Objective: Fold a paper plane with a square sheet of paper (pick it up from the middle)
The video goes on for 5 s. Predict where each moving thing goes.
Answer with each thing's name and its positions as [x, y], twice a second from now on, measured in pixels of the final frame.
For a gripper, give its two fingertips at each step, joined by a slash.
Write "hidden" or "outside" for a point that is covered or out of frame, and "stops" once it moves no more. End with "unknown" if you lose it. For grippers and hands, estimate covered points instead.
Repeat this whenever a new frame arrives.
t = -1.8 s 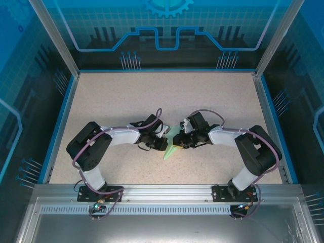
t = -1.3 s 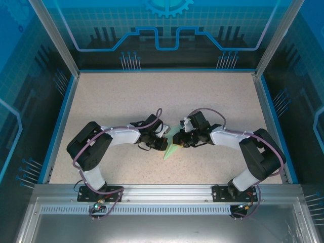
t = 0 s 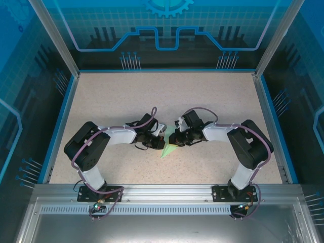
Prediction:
robot's right gripper: [168, 143]/[169, 144] [167, 143]/[168, 144] [166, 143]/[167, 143] [165, 144]/[166, 144] [165, 144]/[166, 144] [165, 144]/[166, 144] [165, 144]/[166, 144] [165, 144]/[166, 145] [166, 137]/[170, 138] [166, 128]/[170, 128] [168, 129]/[170, 129]

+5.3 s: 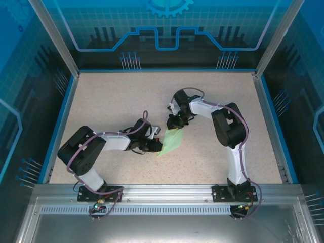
robot's left gripper: [162, 149]/[162, 149] [161, 149]/[161, 149] [162, 148]/[162, 148] [162, 148]/[162, 148] [161, 148]/[161, 148] [161, 148]/[161, 148] [161, 148]/[161, 148] [159, 147]/[159, 147] [154, 145]/[158, 145] [160, 146]/[161, 147] [159, 148]/[160, 148]
robot's right gripper: [169, 129]/[171, 129] [170, 129]/[172, 129] [169, 129]/[172, 129] [173, 123]/[176, 123] [167, 135]/[169, 135] [165, 137]/[167, 137] stops

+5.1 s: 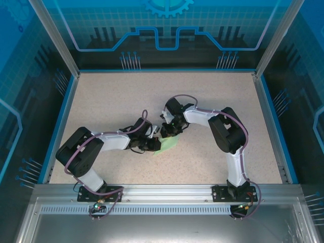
robot's left gripper: [159, 148]/[160, 148] [161, 147]/[161, 147] [161, 147]/[162, 147] [160, 148]/[161, 148] [158, 150]/[159, 150] [157, 150]/[158, 150] [153, 151]/[156, 151] [153, 154]/[157, 155] [155, 152]/[158, 153] stops

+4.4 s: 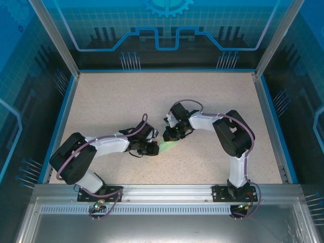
robot's left gripper: [156, 153]/[157, 153] [156, 153]/[157, 153] [155, 154]/[156, 154] [160, 145]/[162, 145] [161, 149]/[162, 149] [160, 151]/[161, 151] [159, 149]/[160, 149] stops
robot's right gripper: [165, 141]/[166, 141] [165, 141]/[166, 141] [165, 141]/[166, 141] [165, 141]/[166, 141] [165, 141]/[166, 141] [165, 141]/[166, 141] [168, 137]/[170, 137] [173, 133]/[174, 133] [180, 125]/[181, 126] [187, 120]/[188, 120] [177, 132]/[180, 133]

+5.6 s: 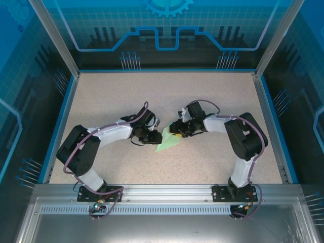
light green folded paper: [171, 136] [171, 136] [170, 134] [169, 120] [171, 109] [172, 107] stops
robot's left gripper: [156, 142]/[160, 142] [154, 143]/[159, 143] [153, 139]/[158, 139] [151, 125]/[160, 124] [159, 119]/[163, 117] [162, 117]/[165, 115] [161, 118]/[165, 116] [158, 124]/[164, 120] [160, 122]/[164, 117] [162, 118]/[165, 114] [163, 117]/[165, 115]
robot's right gripper: [169, 132]/[173, 134] [165, 133]/[168, 135] [165, 133]/[166, 133] [167, 120]/[167, 120] [169, 109]/[169, 109] [169, 107]/[169, 107] stops

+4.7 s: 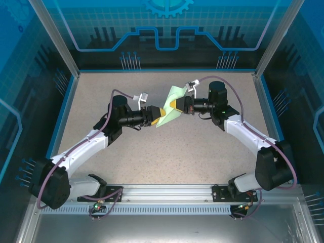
light green folded paper: [173, 105] [173, 107] [172, 111] [170, 115] [169, 119] [171, 130] [172, 136] [173, 136] stops
robot's left gripper: [163, 116]/[165, 114] [164, 117]/[165, 116] [163, 118]/[163, 117] [162, 114]/[162, 114] [161, 128]/[161, 128] [167, 145]/[167, 147] [168, 145]/[170, 155] [167, 139]/[176, 151] [155, 143]/[163, 146] [161, 147]/[167, 148] [162, 149]/[167, 151]
robot's right gripper: [171, 105]/[171, 105] [171, 106]/[171, 106] [173, 108]/[174, 109] [187, 109]/[191, 110] [200, 105]/[204, 107] [189, 111]/[193, 114] [176, 127]/[179, 129] [174, 134]/[178, 135] [177, 139]/[179, 139] [178, 139]/[180, 139] [175, 135]/[177, 136]

